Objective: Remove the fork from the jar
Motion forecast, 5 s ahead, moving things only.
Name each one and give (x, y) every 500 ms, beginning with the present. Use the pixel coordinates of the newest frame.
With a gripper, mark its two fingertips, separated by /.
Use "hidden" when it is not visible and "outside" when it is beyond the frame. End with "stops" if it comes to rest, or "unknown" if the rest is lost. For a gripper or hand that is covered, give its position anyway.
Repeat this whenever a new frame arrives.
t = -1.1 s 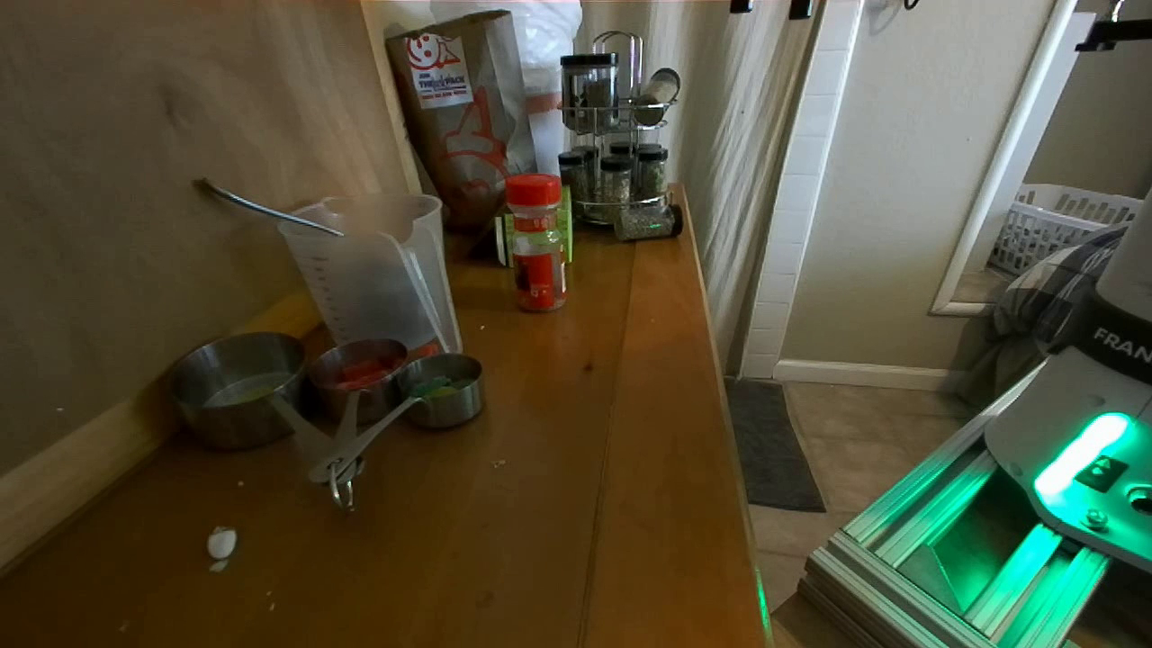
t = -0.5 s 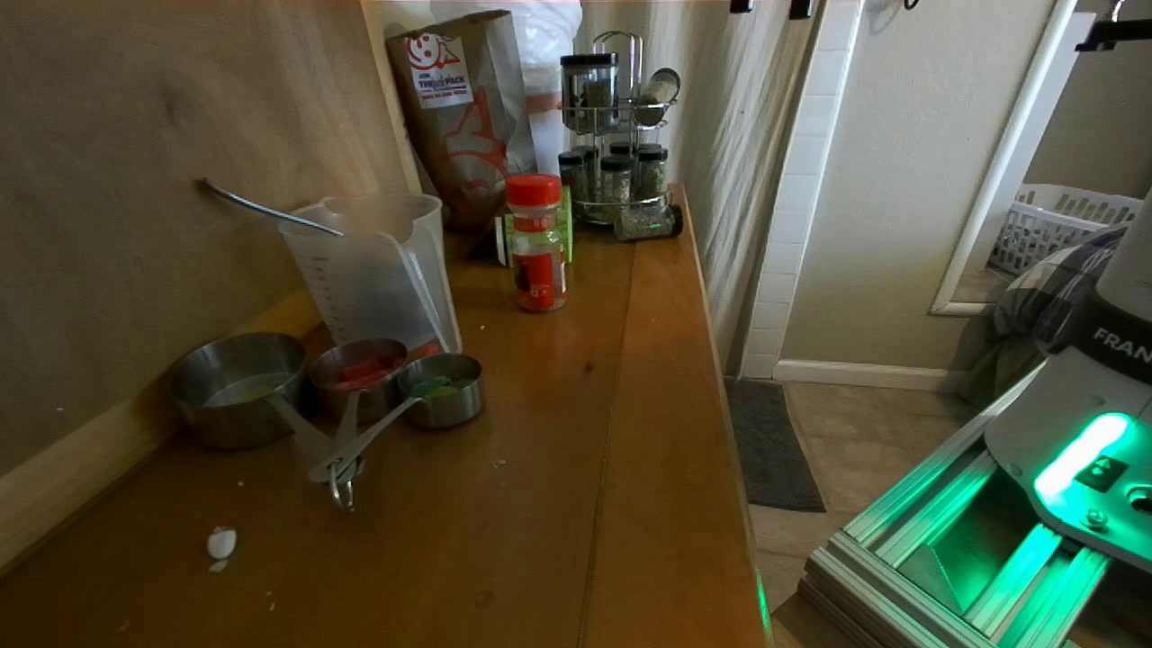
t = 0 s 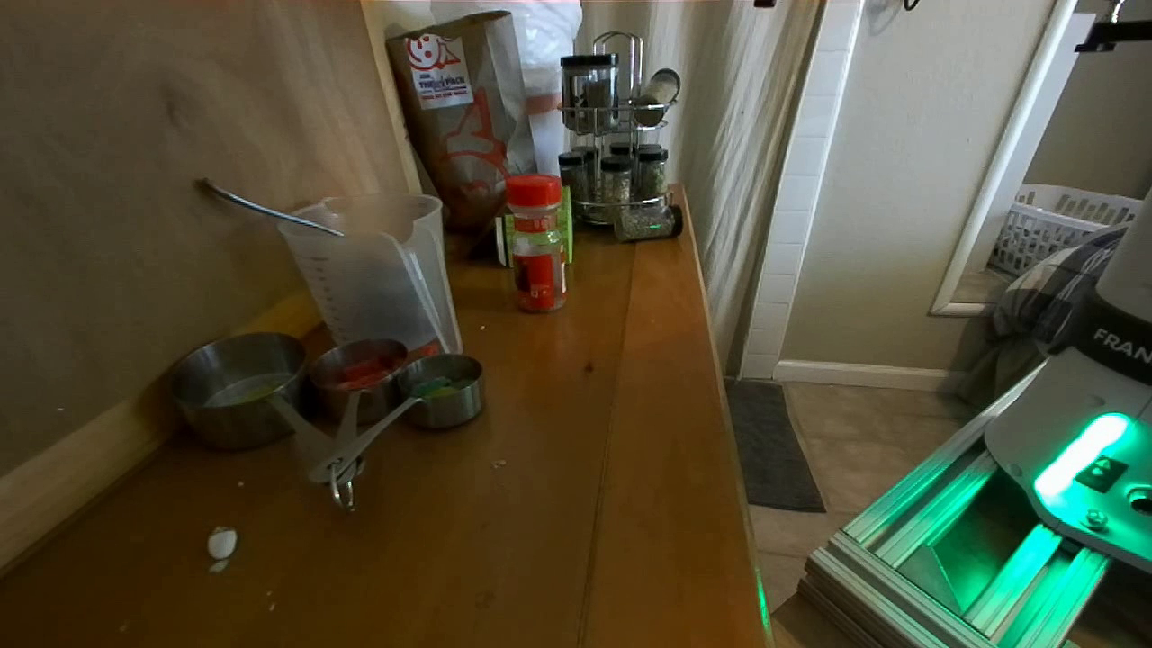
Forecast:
gripper: (760, 6)/outside outside outside (607, 8)/outside (441, 64)/(425, 76) (406, 71)/(388, 83) (374, 133)/(351, 159) (364, 184)/(343, 211) (351, 223)/(337, 239) (339, 232)/(329, 243) (327, 247)/(326, 249)

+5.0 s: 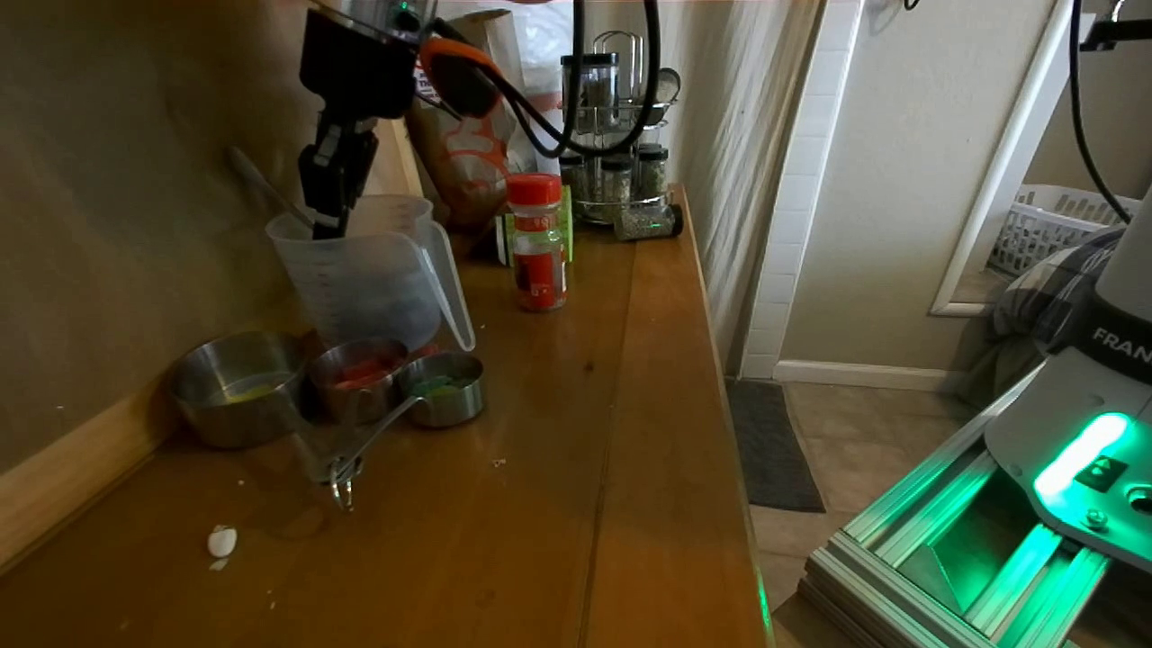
metal fork: (308, 225) (297, 142) (398, 63) (522, 41) (632, 94) (636, 156) (628, 206) (616, 233) (605, 250) (604, 264) (590, 301)
gripper: (327, 247)/(326, 249) (299, 166)/(297, 168) (391, 54)/(388, 56) (514, 21)/(511, 22) (633, 95)/(630, 97) (645, 157)/(642, 160) (637, 213)/(635, 215) (608, 240)/(606, 242) (604, 250)/(601, 252) (606, 250)/(600, 255) (605, 223)/(573, 243)

